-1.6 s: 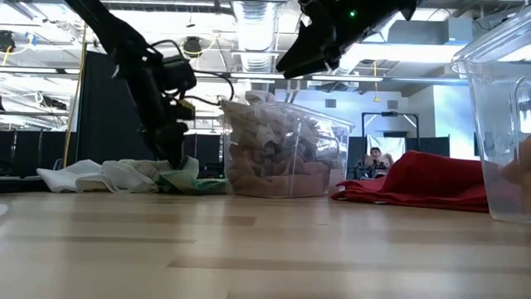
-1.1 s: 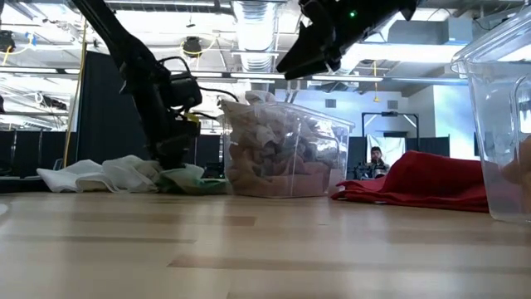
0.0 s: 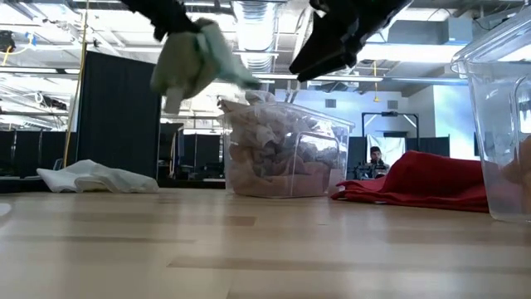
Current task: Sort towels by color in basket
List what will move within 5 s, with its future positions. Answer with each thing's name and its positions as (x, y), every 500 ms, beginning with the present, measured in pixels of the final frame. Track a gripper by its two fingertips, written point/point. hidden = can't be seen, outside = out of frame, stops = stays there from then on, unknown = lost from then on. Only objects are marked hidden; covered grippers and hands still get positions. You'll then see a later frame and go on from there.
green towel: (202, 61) (231, 77) (260, 93) (280, 107) (284, 120) (281, 107) (278, 101) stops
robot's left gripper: (204, 36)/(204, 36) (248, 21)/(248, 20) (274, 62)/(274, 61) (284, 116)/(285, 115) (285, 133)/(285, 133) (276, 99)/(278, 95) (259, 60)/(259, 52) (240, 44)/(230, 31) (211, 105)/(193, 96) (202, 129)/(183, 119) (195, 134)/(175, 125)
robot's right gripper: (289, 72)/(297, 79) (316, 68)/(324, 75) (343, 62)/(351, 69) (345, 58)/(353, 65) (337, 76)/(348, 76) (332, 84)/(344, 82) (369, 102)/(378, 98) (405, 127)/(407, 126) (419, 129)/(419, 130) (430, 170)/(427, 167) (427, 213)/(425, 208)

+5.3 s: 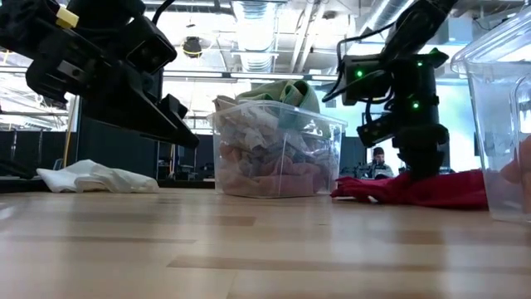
red towel: (425, 190) (412, 112) (400, 34) (450, 23) (508, 29) (524, 42) (513, 61) (509, 65) stops
robot's left gripper: (197, 134)/(178, 126) (196, 135)/(177, 127) (195, 137)/(176, 130) (194, 142)/(176, 136) (202, 137)/(187, 133) (208, 136)/(194, 133) (206, 138)/(192, 135) (206, 139)/(191, 136) (205, 139)/(191, 137) (202, 145)/(187, 144) (200, 148)/(184, 148)
robot's right gripper: (417, 203)/(416, 203) (385, 141)/(385, 141) (376, 36)/(376, 37) outside outside outside outside outside (465, 42)/(468, 55) (433, 104)/(436, 104) (433, 159)/(435, 154)

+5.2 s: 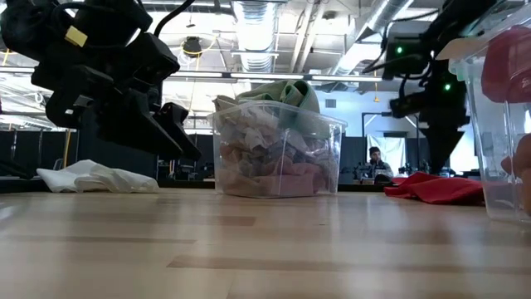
red towel: (509, 65) (509, 65) (509, 65) (509, 65) (509, 65) (509, 65) (509, 71) (510, 98) (511, 107) (512, 113) (512, 113)
red towel: (442, 189) (442, 191) (436, 189) (436, 178) (402, 106) (448, 14) (509, 15) (521, 58) (523, 65) stops
robot's left gripper: (200, 148)/(184, 148) (198, 150)/(183, 149) (197, 153)/(181, 152) (197, 153)/(182, 152) (197, 153)/(182, 151) (197, 153)/(182, 151) (199, 152)/(185, 152) (199, 152)/(185, 153) (197, 155)/(182, 156) (190, 154)/(175, 154) (160, 107)/(154, 109)
robot's right gripper: (431, 173)/(434, 168) (436, 198)/(440, 191) (435, 203)/(435, 200) (440, 177)/(440, 177) (405, 84)/(405, 84) outside outside outside outside outside outside

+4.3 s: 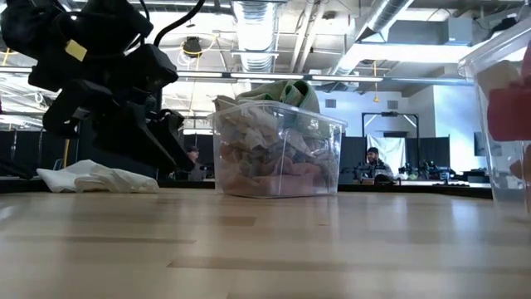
green towel: (278, 103) (278, 103) (278, 103) (278, 103) (278, 103) (278, 103) (278, 103) (278, 103) (278, 103) (280, 106) (290, 120)
white towel: (96, 179) (96, 179) (96, 179) (96, 179) (111, 181) (137, 183) (148, 172) (167, 145) (218, 50) (261, 71) (261, 105)
robot's left gripper: (193, 159)/(178, 160) (175, 120)/(160, 119) (140, 105)/(140, 107) (113, 144)/(130, 153) (99, 182)/(118, 194) (125, 198)/(138, 200) (134, 198)/(134, 198) (173, 123)/(173, 123) (218, 27)/(218, 27) (257, 50)/(257, 50) (267, 111)/(267, 111)
robot's right gripper: outside outside outside (344, 41)/(343, 40) (345, 39)/(342, 36) (346, 33)/(342, 32) (345, 32)/(341, 31) (341, 35)/(338, 33) (337, 38)/(335, 36) (338, 35)/(337, 35) (335, 31)/(337, 28)

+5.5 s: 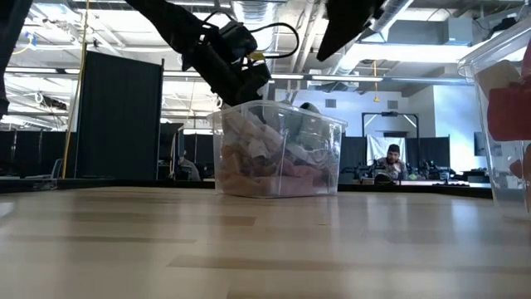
white towel: (262, 119) (264, 108) (265, 103) (264, 120) (263, 122) (263, 119) (262, 116) stops
robot's left gripper: (269, 131)/(269, 131) (266, 125)/(269, 123) (262, 93)/(264, 88) (239, 93)/(240, 88) (215, 44)/(213, 35) (197, 37)/(195, 29) (176, 23)/(172, 14) (156, 21)/(147, 8) (156, 54)/(148, 43) (154, 71)/(146, 63) (154, 75)/(146, 68)
robot's right gripper: (318, 59)/(326, 52) (288, 71)/(298, 68) (274, 83)/(284, 81) (268, 140)/(278, 134) (271, 128)/(281, 124) (293, 62)/(302, 64) outside/(360, 4) (411, 5)/(399, 24) (433, 50)/(423, 65) (427, 68)/(422, 81) (417, 91)/(416, 103)

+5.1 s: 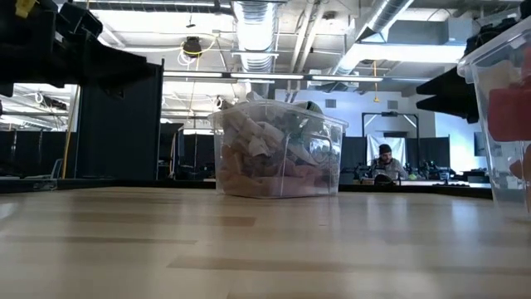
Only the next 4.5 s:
robot's left gripper: (153, 76)/(146, 68) (147, 108)/(139, 100) (139, 129)/(131, 123) stops

